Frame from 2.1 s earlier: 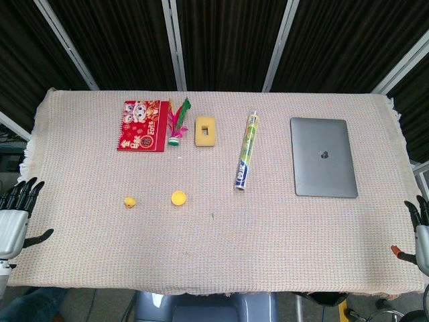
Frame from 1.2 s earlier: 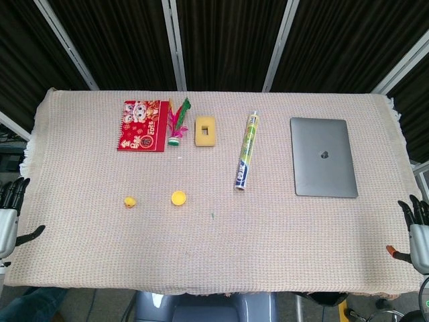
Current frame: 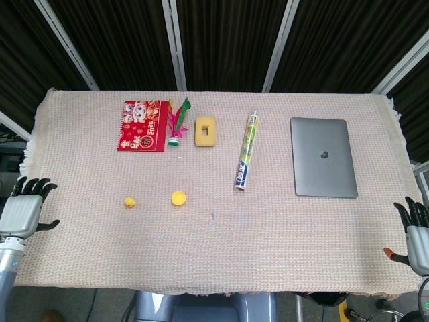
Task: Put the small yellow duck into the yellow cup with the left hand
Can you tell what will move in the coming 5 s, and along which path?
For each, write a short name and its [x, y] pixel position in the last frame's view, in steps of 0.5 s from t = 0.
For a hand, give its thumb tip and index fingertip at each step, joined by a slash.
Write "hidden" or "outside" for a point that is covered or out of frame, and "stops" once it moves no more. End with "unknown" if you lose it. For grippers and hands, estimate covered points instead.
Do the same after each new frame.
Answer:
left hand: [59, 221]/[57, 186] [78, 211]/[78, 181] [107, 209]/[107, 184] [122, 217]/[121, 195] [125, 214]/[124, 194] [125, 209]/[125, 191] [133, 208]/[132, 192] [136, 209]/[136, 195] [134, 210]/[133, 197] [131, 210]/[131, 198] [132, 210]/[130, 200]

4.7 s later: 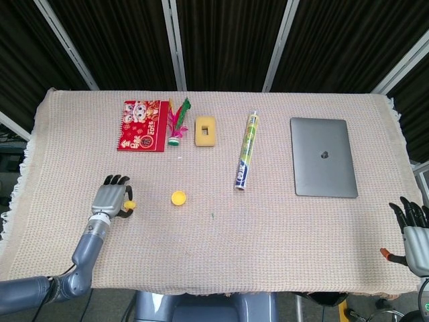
small yellow duck: [130, 205] [130, 205] [134, 197] [141, 190] [153, 192] [160, 195] [163, 196] [166, 197] [168, 197] [172, 196] [175, 195]
left hand: [131, 210]/[131, 199] [133, 211]/[130, 200] [137, 202]/[135, 191] [143, 195]/[142, 184] [155, 197]/[154, 186] [162, 200]/[161, 189] [165, 202]/[165, 192] [168, 202]/[167, 192] [170, 202]/[169, 191] [174, 201]/[173, 191] [177, 200]/[177, 190]

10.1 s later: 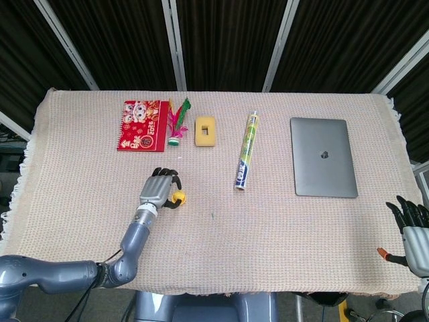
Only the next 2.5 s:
left hand: [180, 200]/[180, 189] [178, 200]/[178, 177] [165, 194]/[166, 161] [123, 193]/[120, 154] [82, 210]/[71, 166] [75, 217]/[62, 172]

